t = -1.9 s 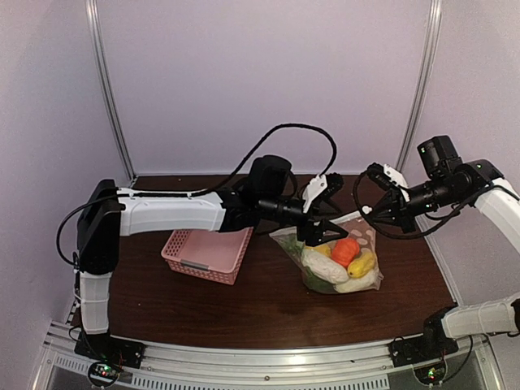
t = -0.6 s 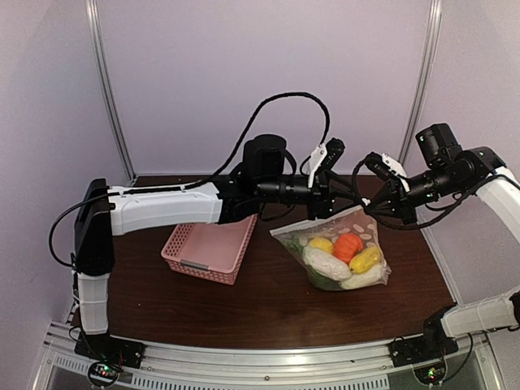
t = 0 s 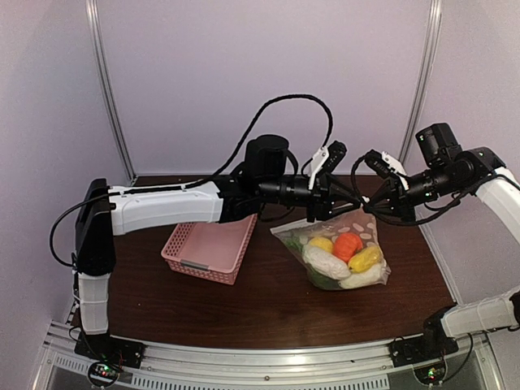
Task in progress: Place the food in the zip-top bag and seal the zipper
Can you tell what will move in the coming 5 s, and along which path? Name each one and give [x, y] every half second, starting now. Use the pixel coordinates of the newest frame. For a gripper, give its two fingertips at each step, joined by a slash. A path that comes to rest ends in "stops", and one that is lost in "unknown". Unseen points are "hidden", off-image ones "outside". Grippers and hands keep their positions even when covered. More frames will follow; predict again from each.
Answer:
clear zip-top bag of toy food: [338, 250] [337, 250] [337, 252] [337, 253] [334, 257] [329, 255] [328, 254] [326, 253] [324, 257] stops
robot's left gripper: [356, 196]/[359, 206] [362, 200]/[364, 207] [364, 205]/[365, 209] [363, 205]/[364, 207] [344, 218]/[344, 219] [346, 210]/[346, 211] [347, 210]/[347, 211] [346, 209]/[347, 211] [337, 219]/[337, 221] [337, 216]/[337, 217] [337, 213]/[338, 215]
robot's right gripper: [365, 209]/[365, 209] [364, 210]/[364, 210] [364, 212]/[364, 211] [365, 210]/[365, 210] [371, 197]/[371, 197] [359, 212]/[360, 201] [353, 212]/[353, 206] [349, 212]/[349, 212] [367, 184]/[367, 183] [347, 213]/[346, 204] [341, 218]/[341, 213]

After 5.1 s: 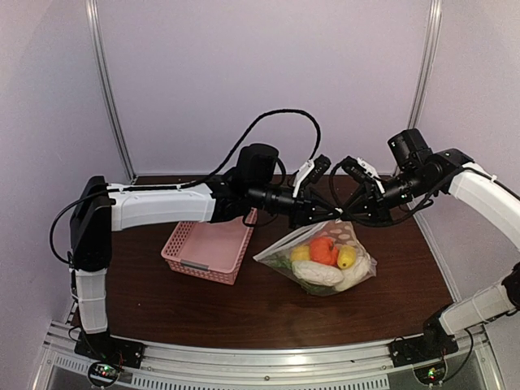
robot's left gripper: [337, 213]/[338, 215] [337, 213]/[338, 215] [337, 212]/[337, 213] [326, 225]/[327, 226] [333, 212]/[333, 213] [333, 211]/[334, 213] [331, 206]/[332, 208] [324, 223]/[324, 224] [330, 215]/[330, 216] stops
robot's right gripper: [341, 218]/[341, 213] [342, 212]/[342, 208] [343, 207]/[343, 206] [354, 199]/[357, 188] [341, 215]/[341, 206] [335, 215]/[335, 213] [348, 190]/[348, 190] [340, 209]/[342, 198] [334, 218]/[334, 210] [334, 212]/[334, 207] [334, 213]/[334, 212]

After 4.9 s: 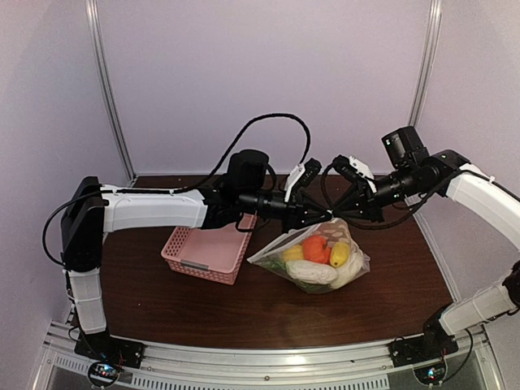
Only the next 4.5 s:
clear zip-top bag of toy food: [316, 257] [315, 248] [324, 239] [337, 231] [345, 228] [353, 228] [364, 233] [375, 241] stops
robot's left gripper: [330, 216]/[330, 217] [329, 208]/[330, 209] [319, 215]/[320, 217] [314, 221]/[315, 223] [308, 226]/[309, 228] [305, 232]/[306, 233] [312, 228]/[312, 230] [327, 202]/[335, 216] [295, 201]/[311, 224] [236, 184]/[259, 207]
robot's right gripper: [334, 213]/[334, 209] [343, 198]/[343, 197] [362, 184]/[362, 184] [375, 176]/[375, 176] [382, 173]/[383, 173] [382, 173]/[383, 173] [380, 177]/[385, 171] [386, 166]/[393, 158] [395, 187]/[417, 174] [414, 167]/[443, 162]

